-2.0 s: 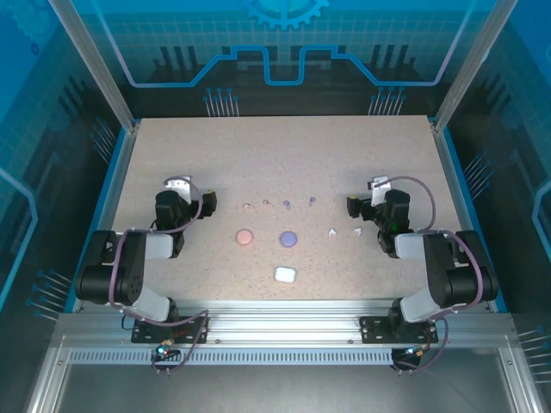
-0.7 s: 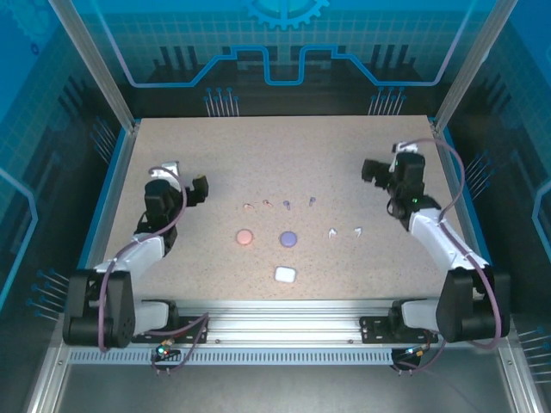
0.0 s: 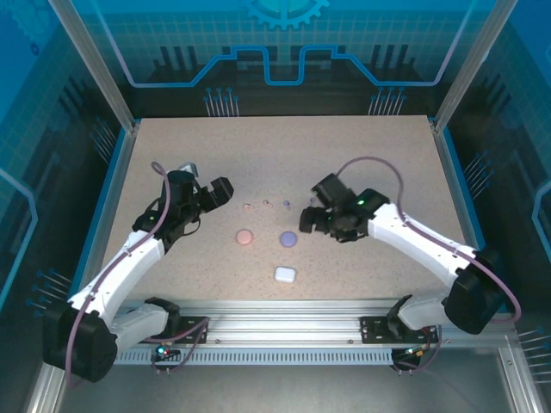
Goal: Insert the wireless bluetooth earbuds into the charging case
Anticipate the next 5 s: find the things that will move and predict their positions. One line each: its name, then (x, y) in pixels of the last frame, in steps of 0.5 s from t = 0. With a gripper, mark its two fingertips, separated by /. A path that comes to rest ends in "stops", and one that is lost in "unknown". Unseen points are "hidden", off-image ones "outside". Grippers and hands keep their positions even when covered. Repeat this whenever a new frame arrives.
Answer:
white charging case: (285, 274) (285, 274) (285, 274) (285, 274) (285, 274) (284, 274) (295, 256) (311, 214) (308, 201) stops
robot's left gripper: (201, 198)/(226, 185) (203, 203)/(228, 188) (203, 201)/(228, 186) (203, 201)/(228, 186) (203, 201)/(228, 186) (206, 199)/(230, 185) (221, 203)/(240, 189) (264, 214)/(282, 208) (288, 207)/(302, 203) (298, 199)/(307, 196) (301, 198)/(307, 196)
robot's right gripper: (308, 225)/(338, 231) (274, 256)/(305, 259) (275, 266)/(304, 272) (273, 270)/(300, 276) (274, 272)/(298, 277) (276, 272)/(295, 277) (289, 246)/(306, 254) (311, 200)/(325, 213) (300, 191)/(312, 206) stops

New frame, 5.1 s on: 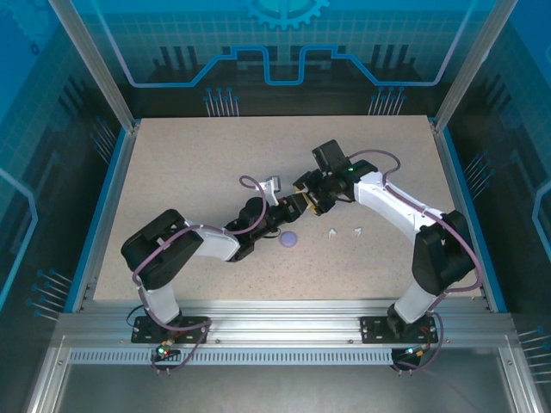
white charging case: (305, 200) (304, 198) (291, 187) (294, 188) (293, 192) (294, 188) (294, 187) (294, 186) (294, 185) (295, 181) (299, 183)
robot's left gripper: (302, 198)/(307, 196) (303, 198)/(306, 197) (289, 187)/(292, 186) (292, 188)/(294, 188) (293, 192)/(295, 192) (291, 188)/(293, 188) (291, 187)/(293, 187) (292, 185)/(293, 185) (294, 187)/(295, 187) (287, 186)/(296, 187) (280, 165)/(294, 175)
robot's right gripper: (298, 190)/(310, 205) (295, 186)/(311, 208) (327, 172)/(347, 188) (310, 199)/(328, 200) (299, 195)/(318, 196) (311, 194)/(329, 199) (309, 192)/(321, 193) (300, 190)/(308, 191) (299, 190)/(303, 190) (302, 181)/(302, 181) (311, 184)/(311, 184)

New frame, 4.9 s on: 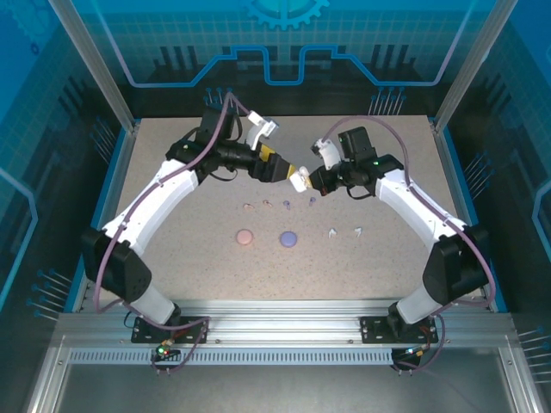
white charging case: (300, 180) (296, 195) (293, 195) (291, 194) (292, 194) (286, 194) (277, 187) (272, 174) (266, 162) stops
robot's left gripper: (280, 159)/(294, 170) (281, 192)/(289, 196) (286, 194)/(291, 196) (288, 196)/(290, 197) (288, 197)/(290, 198) (283, 199)/(285, 200) (268, 193)/(271, 196) (267, 169)/(272, 173) (265, 165)/(270, 168) stops
robot's right gripper: (311, 180)/(311, 180) (305, 193)/(305, 193) (298, 193)/(298, 193) (298, 193)/(298, 193) (299, 192)/(299, 192) (310, 183)/(322, 176) (327, 205)/(345, 209) (326, 222)/(343, 230) (326, 229)/(341, 237) stops

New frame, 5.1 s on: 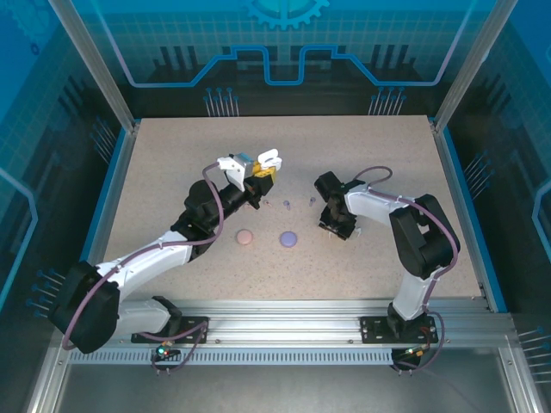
white charging case: (269, 162) (269, 161) (269, 161) (270, 161) (273, 162) (281, 158) (282, 137) (285, 133) stops
robot's left gripper: (268, 165)/(273, 168) (269, 164)/(274, 167) (269, 164)/(274, 167) (270, 164)/(275, 168) (271, 164)/(276, 169) (280, 162)/(286, 167) (281, 140)/(287, 144) (285, 138)/(291, 142) stops
robot's right gripper: (329, 228)/(339, 234) (329, 229)/(339, 234) (330, 230)/(338, 234) (330, 230)/(336, 233) (325, 197)/(331, 199) (320, 132)/(326, 132) (304, 128)/(309, 127) (290, 129)/(294, 129) (286, 129)/(291, 128) (286, 130)/(290, 130) (287, 135)/(291, 135)

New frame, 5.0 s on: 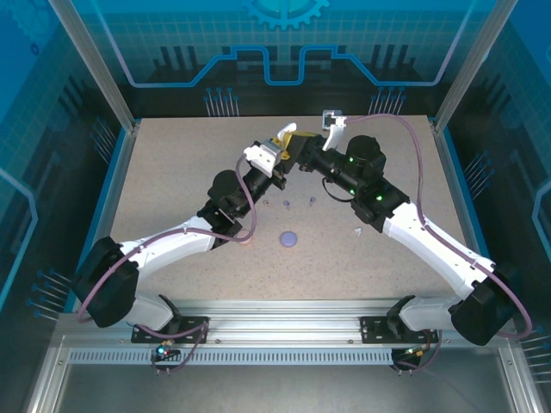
white charging case: (287, 136) (287, 138) (288, 139) (279, 136) (272, 138) stops
robot's left gripper: (287, 140)/(293, 144) (288, 142)/(294, 146) (288, 143)/(294, 147) (278, 140)/(284, 144) (270, 141)/(277, 146) stops
robot's right gripper: (287, 136)/(291, 135) (287, 137)/(293, 137) (283, 135)/(297, 136) (352, 135)/(371, 145) (354, 201)/(373, 210) (351, 215)/(366, 219) (351, 228)/(365, 230) (352, 229)/(363, 231) (353, 229)/(360, 230) (355, 228)/(360, 229) (339, 199)/(346, 198)

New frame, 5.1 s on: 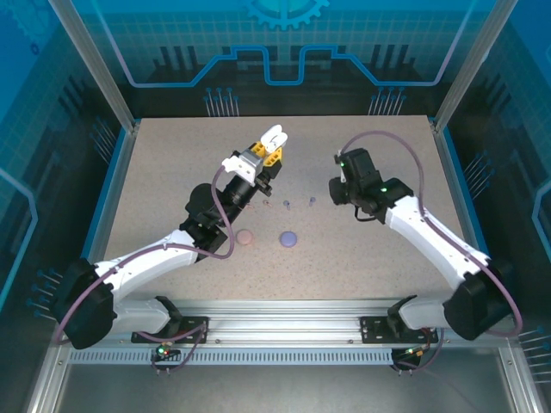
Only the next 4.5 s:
white earbud: hidden hidden (309, 119) (297, 119) (292, 122) (291, 127) (289, 132) (288, 137) (287, 141) (286, 141)
robot's right gripper: (336, 186)/(343, 185) (326, 128)/(335, 124) (303, 122)/(311, 116) (292, 123)/(299, 118) (287, 126)/(294, 120) (286, 134)/(293, 129) (287, 137)/(293, 131) (288, 142)/(295, 135) stops

